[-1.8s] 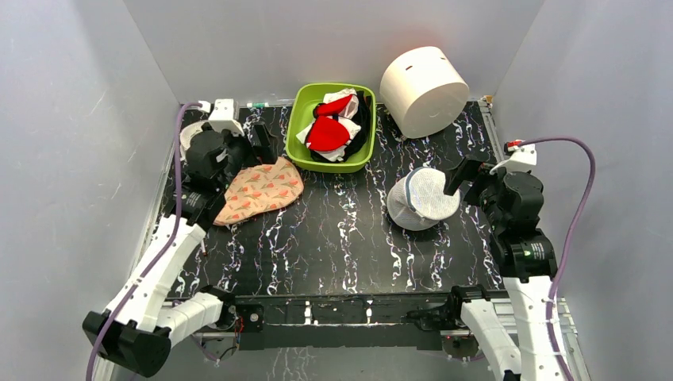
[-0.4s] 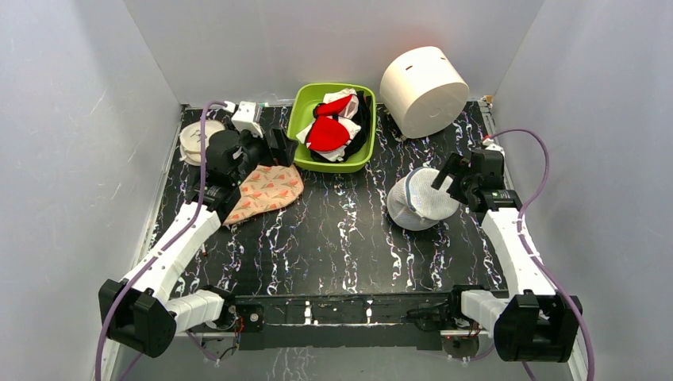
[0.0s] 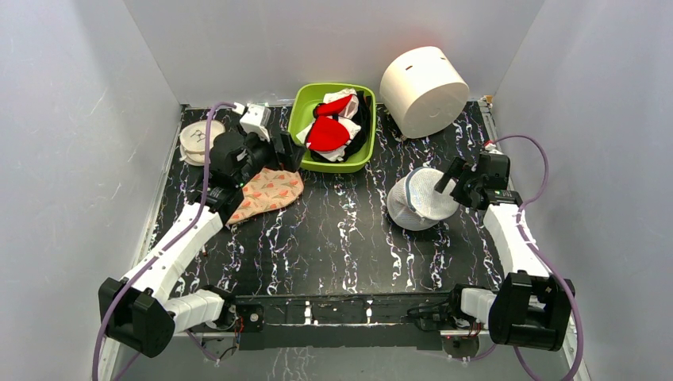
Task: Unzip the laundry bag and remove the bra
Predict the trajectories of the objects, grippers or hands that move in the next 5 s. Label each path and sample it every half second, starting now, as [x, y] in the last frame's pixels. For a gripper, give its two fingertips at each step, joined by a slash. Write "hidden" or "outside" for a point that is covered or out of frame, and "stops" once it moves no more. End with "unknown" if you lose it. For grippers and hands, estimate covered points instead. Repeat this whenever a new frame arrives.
white mesh laundry bag: [423, 199] [414, 199] [372, 208] [359, 214] [352, 216] [352, 218] [355, 220] [359, 222] stops
robot's left gripper: [278, 139]/[306, 147] [297, 144]/[319, 155] [338, 178]/[353, 202] [346, 209]/[349, 242] [337, 219]/[338, 239] [341, 223]/[341, 234] [347, 222]/[347, 223] [359, 217]/[359, 217] stops
robot's right gripper: [436, 185]/[462, 198] [413, 189]/[436, 196] [370, 212]/[390, 209] [359, 225]/[377, 219] [352, 223]/[369, 217] [359, 208]/[381, 203] [391, 192]/[417, 190] [371, 219]/[384, 216] [369, 218]/[374, 217] [365, 217]/[367, 216] [364, 217]/[367, 216]

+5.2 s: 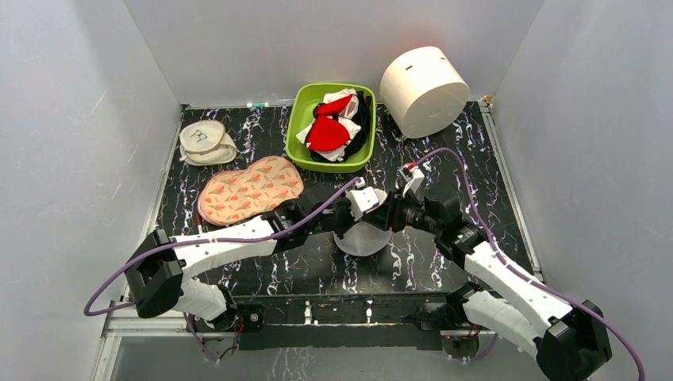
white mesh laundry bag: [362, 223] [362, 223] [362, 223] [364, 223] [364, 224] [359, 229] [355, 233] [355, 229] [355, 230] [355, 233] [352, 236]
robot's left gripper: [363, 218]/[363, 218] [364, 219]/[364, 219] [363, 219]/[363, 219] [365, 217]/[365, 217] [362, 219]/[362, 219] [360, 218]/[362, 224] [361, 215]/[369, 240] [361, 213]/[368, 232] [361, 216]/[361, 217] [359, 213]/[359, 213] [353, 207]/[358, 220]
robot's right gripper: [364, 217]/[367, 216] [365, 217]/[368, 216] [366, 217]/[367, 217] [377, 212]/[378, 212] [398, 204]/[398, 204] [389, 208]/[389, 208] [374, 215]/[374, 215] [374, 216]/[374, 216] [382, 211]/[382, 211] [389, 204]/[389, 204] [377, 212]/[377, 212]

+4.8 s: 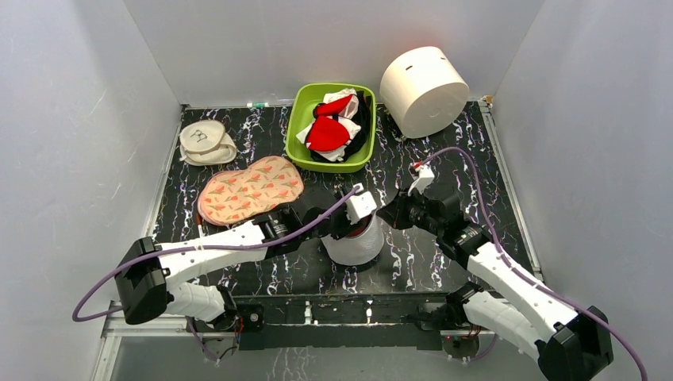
robot's left gripper: [353, 207]/[358, 220] [353, 208]/[359, 222] [357, 215]/[357, 215] [355, 215]/[355, 215] [353, 212]/[354, 214] [353, 206]/[360, 225] [352, 211]/[355, 217] [353, 211]/[353, 211] [350, 207]/[350, 207] [342, 194]/[353, 211] [345, 200]/[355, 216]
robot's right gripper: [377, 212]/[377, 212] [369, 215]/[369, 215] [365, 217]/[365, 217] [372, 208]/[372, 208] [371, 201]/[371, 201] [368, 207]/[368, 207] [365, 214]/[365, 214] [367, 203]/[367, 203] [364, 195]/[364, 195] [367, 200]/[367, 200] [368, 204]/[368, 204]

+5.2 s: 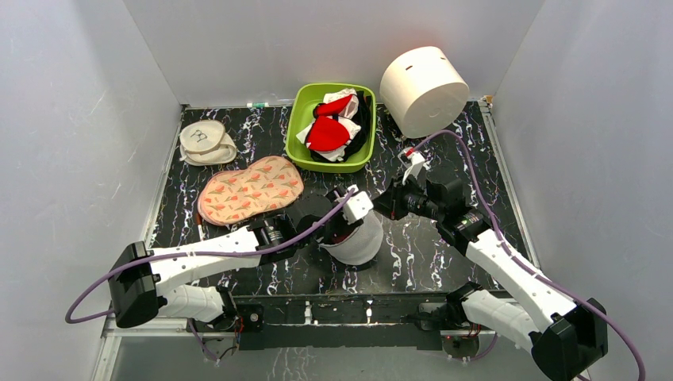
white mesh laundry bag: [351, 234] [351, 235] [350, 234] [350, 231] [348, 226] [341, 225] [335, 224] [325, 229] stops
dark red bra: [347, 231] [346, 229] [348, 231] [348, 229] [349, 225] [347, 226] [346, 221] [347, 220] [339, 220] stops
robot's left gripper: [347, 201]/[354, 214] [351, 206]/[351, 206] [350, 207]/[350, 207] [346, 203]/[346, 203] [348, 194]/[348, 194] [337, 200]/[337, 200] [307, 202]/[307, 202] [264, 212]/[285, 213] [294, 187]/[317, 192] [262, 112]/[295, 120] [253, 141]/[287, 147]
robot's right gripper: [368, 204]/[368, 204] [371, 198]/[371, 198] [367, 195]/[367, 195] [371, 194]/[379, 192] [373, 211]/[391, 209] [370, 232]/[389, 232] [378, 221]/[392, 221] [377, 216]/[390, 214] [368, 210]/[388, 205] [331, 222]/[346, 216] [340, 233]/[354, 228]

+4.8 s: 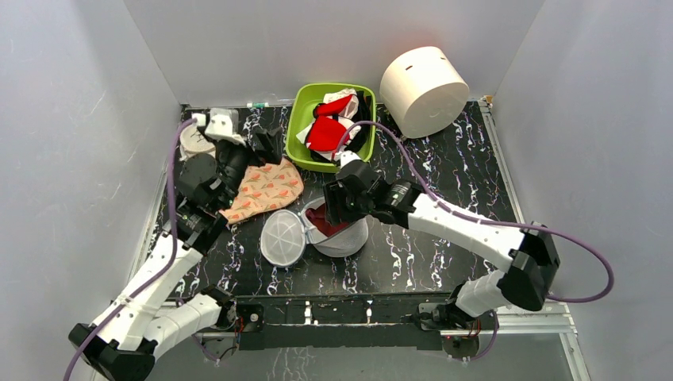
white mesh laundry bag: [320, 229] [329, 232] [331, 233] [334, 235] stops
dark red bra: [332, 219] [342, 226] [346, 228] [349, 229] [350, 229] [350, 229] [350, 228] [350, 225] [352, 206] [370, 169] [362, 136]
robot's left gripper: [245, 122]/[281, 128] [258, 139]/[292, 146] [309, 164]/[334, 178] [323, 211]/[333, 220] [332, 220]/[334, 222] [332, 221]/[333, 222] [332, 221]/[333, 221] [331, 220]/[332, 221] [330, 219]/[333, 221] [329, 217]/[332, 220] [320, 207]/[333, 217]
robot's right gripper: [328, 218]/[342, 213] [346, 244]/[363, 238] [353, 238]/[367, 234] [359, 237]/[372, 235] [363, 222]/[378, 224] [362, 220]/[377, 223] [359, 226]/[366, 227] [356, 221]/[356, 221] [354, 210]/[355, 210] [378, 166]/[379, 166] [397, 121]/[397, 121]

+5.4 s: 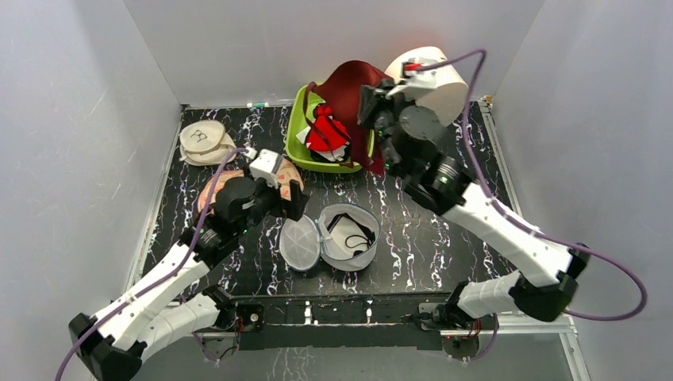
dark red bra: [347, 113] [323, 111] [325, 118] [326, 124] [330, 123] stops
robot's left gripper: [280, 183]/[308, 195] [249, 177]/[281, 182] [248, 177]/[281, 182] [249, 178]/[281, 181] [279, 184]/[307, 194] [311, 204]/[331, 216] [326, 217]/[332, 220] [331, 219]/[332, 220] stops
robot's right gripper: [364, 86]/[365, 86] [334, 77]/[334, 77] [341, 110]/[341, 110] [339, 116]/[347, 116] [350, 130]/[372, 129] [366, 211]/[385, 208] [353, 232]/[364, 227] [351, 236]/[360, 232] [355, 231]/[368, 225] [352, 224]/[364, 219] [356, 225]/[356, 225]

